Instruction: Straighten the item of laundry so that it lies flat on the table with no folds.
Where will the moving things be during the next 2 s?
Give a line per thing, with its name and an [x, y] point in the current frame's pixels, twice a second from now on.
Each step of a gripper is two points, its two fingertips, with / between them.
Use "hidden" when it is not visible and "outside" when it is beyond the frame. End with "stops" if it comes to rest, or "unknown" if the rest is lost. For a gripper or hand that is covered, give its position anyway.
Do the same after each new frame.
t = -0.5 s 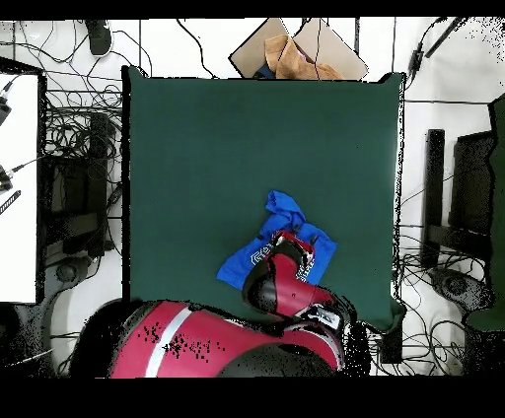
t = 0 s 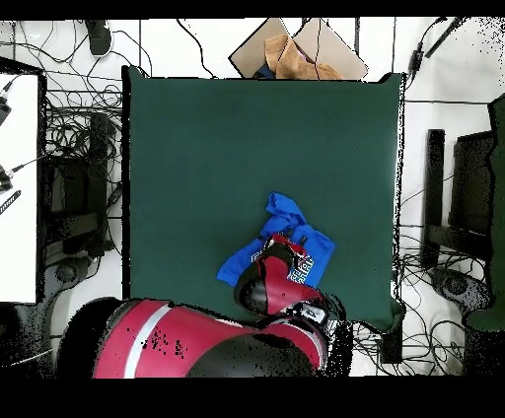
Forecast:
gripper: [293, 234]/[300, 237] [302, 235]/[302, 235] [297, 249]/[297, 249] [298, 239]/[298, 239] [301, 223]/[301, 223]

